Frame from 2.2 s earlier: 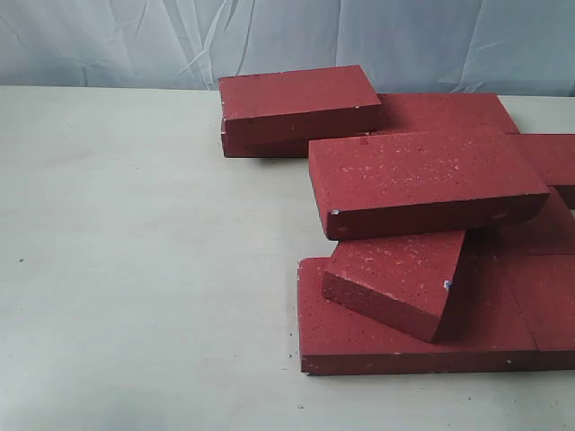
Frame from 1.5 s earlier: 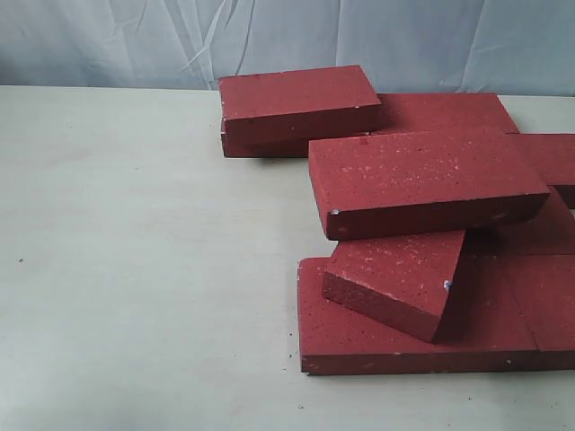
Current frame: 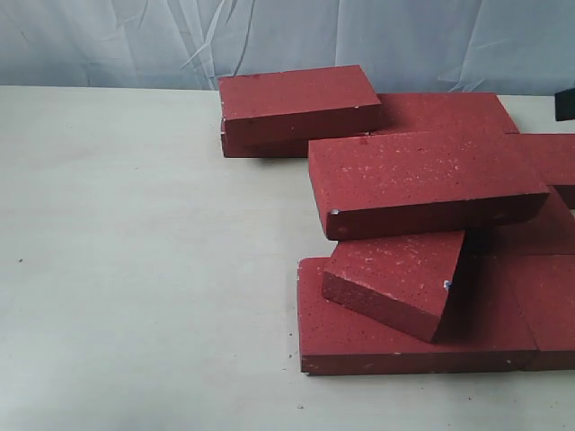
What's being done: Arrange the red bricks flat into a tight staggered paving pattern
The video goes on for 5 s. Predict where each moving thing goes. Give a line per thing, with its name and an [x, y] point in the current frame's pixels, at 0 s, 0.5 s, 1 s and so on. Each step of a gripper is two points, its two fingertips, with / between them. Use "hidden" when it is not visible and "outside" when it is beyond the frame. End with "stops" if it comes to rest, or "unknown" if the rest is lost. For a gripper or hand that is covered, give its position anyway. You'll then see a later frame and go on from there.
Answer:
red brick: [426, 183] [426, 183] [426, 183] [422, 183] [412, 183] [405, 182] [403, 182] [399, 182] [394, 182] [362, 159] [310, 136]
robot's left gripper: outside outside outside outside outside [31, 160]/[31, 160] [138, 159]/[139, 159] [239, 174]/[239, 174] [276, 192]/[276, 192] [272, 165]/[272, 165] [190, 144]/[190, 144]
robot's right gripper: outside [571, 124]/[571, 124] [549, 166]/[549, 166] [531, 171]/[531, 171] [509, 175]/[509, 175] [508, 170]/[508, 170] [505, 170]/[505, 170] [502, 169]/[502, 169] [492, 170]/[492, 170] [493, 152]/[493, 152] [410, 113]/[410, 113]

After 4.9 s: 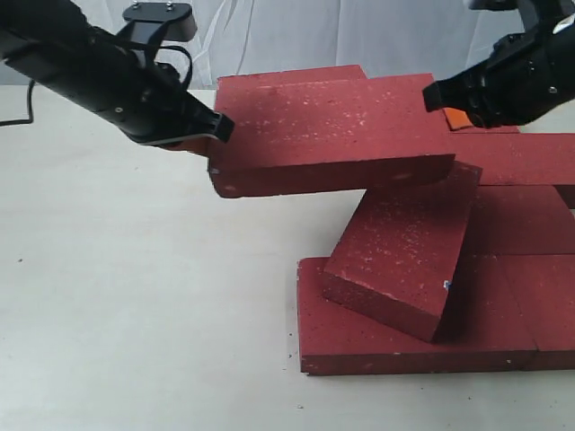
red brick: [331, 136] [227, 137] [200, 161] [205, 173] [212, 181] [217, 186] [217, 186] [217, 184] [217, 175] stops
robot's left gripper: [213, 148]/[213, 148] [111, 148]/[111, 148] [107, 166]/[108, 166] [126, 185]/[133, 186] [114, 171]/[133, 172] [106, 175]/[111, 175] [110, 188]/[115, 188] [111, 184]/[116, 184] [113, 179]/[118, 178] [112, 173]/[117, 173] [112, 174]/[117, 173]
robot's right gripper: [433, 121]/[433, 121] [318, 124]/[318, 124] [292, 160]/[292, 160] [293, 169]/[293, 169] [308, 162]/[308, 162] [293, 170]/[293, 170] [222, 233]/[222, 233] [234, 223]/[234, 223] [237, 208]/[237, 208] [234, 202]/[234, 202] [231, 192]/[231, 192]

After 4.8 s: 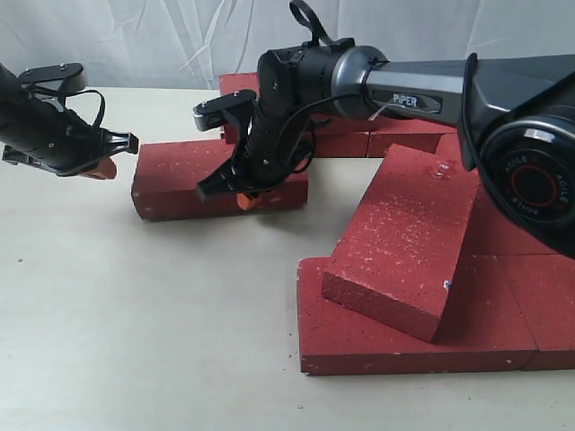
red brick: [220, 177] [214, 173] [214, 173] [214, 173] [215, 173] [217, 173] [220, 173] [227, 172] [234, 172] [240, 173] [257, 173]
robot's left gripper: [112, 173]/[117, 173] [109, 172]/[115, 172] [111, 176]/[116, 176] [110, 172]/[115, 171] [108, 170]/[113, 170] [90, 175]/[95, 174] [124, 172]/[126, 171] [142, 166]/[143, 166] [152, 164]/[154, 164] [157, 166]/[158, 166] [170, 164]/[172, 163]
robot's right gripper: [242, 206]/[242, 206] [230, 209]/[230, 209] [233, 215]/[233, 215] [237, 203]/[237, 203] [240, 215]/[240, 215] [308, 203]/[308, 203] [461, 199]/[461, 199] [457, 163]/[457, 163] [309, 184]/[309, 184] [282, 218]/[282, 218] [300, 207]/[300, 207]

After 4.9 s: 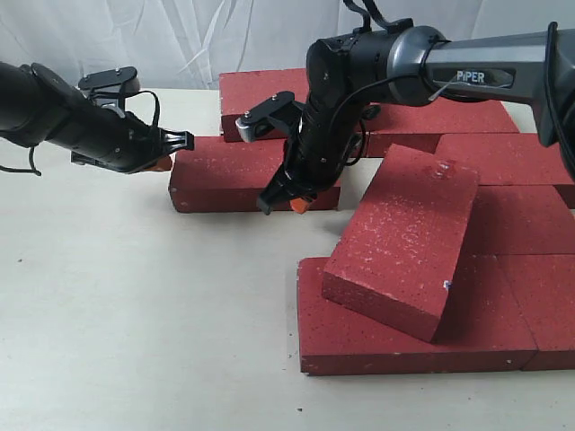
red brick: [255, 173] [267, 174] [278, 174] [289, 174] [297, 174] [297, 175] [297, 173] [310, 173] [319, 172] stops
robot's left gripper: [170, 165]/[172, 165] [186, 177]/[188, 177] [203, 173]/[205, 173] [213, 174]/[214, 174] [215, 174]/[217, 174] [183, 169]/[184, 169] [219, 179]/[219, 179] [226, 183]/[227, 183] [235, 172]/[235, 172] [219, 193]/[219, 193] [216, 188]/[216, 188]
robot's right gripper: [295, 209]/[295, 209] [315, 200]/[315, 200] [330, 198]/[330, 198] [342, 198]/[342, 198] [347, 198]/[347, 198] [346, 199]/[346, 199] [339, 190]/[339, 190] [344, 195]/[344, 195] [352, 196]/[352, 196] [360, 185]/[360, 185] [364, 170]/[364, 170]

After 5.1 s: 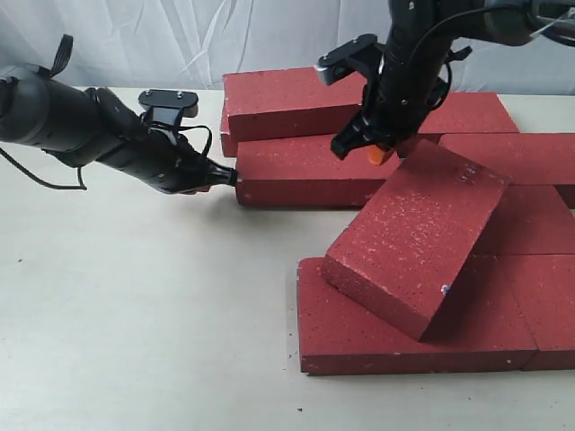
red brick: [319, 171] [319, 171] [319, 171] [319, 171] [319, 171] [325, 171] [347, 173] [368, 173] [374, 172] stops
red brick: [411, 239] [411, 239] [409, 247] [392, 261] stops
robot's left gripper: [211, 186]/[211, 186] [215, 180]/[215, 180] [211, 180]/[211, 180] [211, 181]/[211, 181] [210, 161]/[211, 161] [227, 169]/[227, 169] [265, 182]/[265, 182] [293, 183]/[293, 183] [282, 191]/[282, 191] [226, 173]/[227, 173] [169, 214]/[170, 214]
robot's right gripper: [375, 161]/[375, 161] [480, 133]/[480, 133] [487, 183]/[487, 183] [498, 236]/[498, 236] [457, 142]/[457, 142] [430, 151]/[430, 151] [430, 154]/[430, 154] [451, 137]/[451, 137] [471, 160]/[471, 160] [490, 180]/[490, 180] [523, 196]/[523, 196]

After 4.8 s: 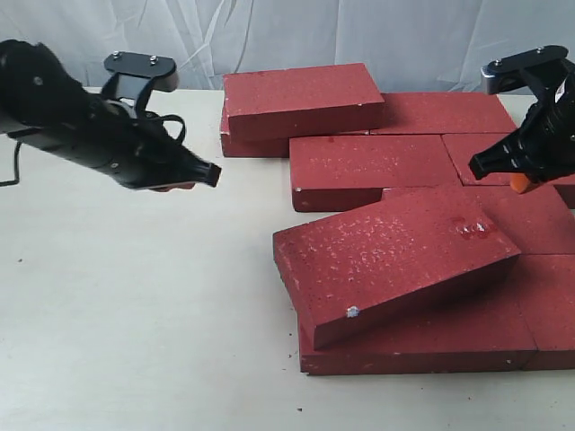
red brick: [389, 264] [389, 264] [389, 264] [389, 264] [387, 264] [383, 253] [331, 236] [237, 222] [173, 216] [170, 227] [167, 237]
robot's left gripper: [193, 182]/[193, 182] [187, 248]/[187, 248] [240, 290]/[241, 290] [255, 289]/[256, 290] [274, 284]/[275, 284] [278, 275]/[279, 275] [230, 225]/[230, 226] [117, 198]/[117, 198] [62, 203]/[62, 203] [44, 204]/[45, 204] [60, 175]/[61, 175]
robot's right gripper: [517, 188]/[517, 188] [524, 201]/[524, 201] [508, 213]/[508, 213] [501, 206]/[501, 206] [487, 220]/[487, 220] [480, 227]/[480, 227] [441, 207]/[441, 207] [322, 185]/[322, 185] [267, 220]/[267, 220] [317, 204]/[317, 204] [457, 235]/[457, 235]

